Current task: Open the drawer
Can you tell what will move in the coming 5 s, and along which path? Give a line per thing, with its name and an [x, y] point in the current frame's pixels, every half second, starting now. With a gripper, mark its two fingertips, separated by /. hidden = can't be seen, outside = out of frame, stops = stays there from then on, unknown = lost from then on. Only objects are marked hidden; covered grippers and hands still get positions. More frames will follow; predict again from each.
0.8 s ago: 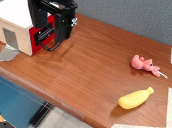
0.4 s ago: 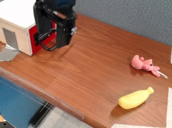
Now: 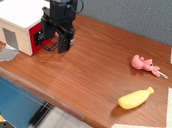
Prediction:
wooden drawer with red front: [30, 28] [30, 28] [30, 28] [30, 28] [30, 28] [30, 28] [32, 29] [39, 32] [47, 36] [56, 41] [61, 43]
black robot gripper: [49, 38]/[63, 52] [53, 40]/[65, 52] [55, 40]/[66, 52] [56, 41]/[66, 53] [55, 42]/[63, 52] [55, 45]/[60, 51] [58, 49]/[62, 52] [66, 54]/[71, 56] [76, 58]/[81, 60] [86, 63]/[91, 65] [91, 65]/[97, 67]

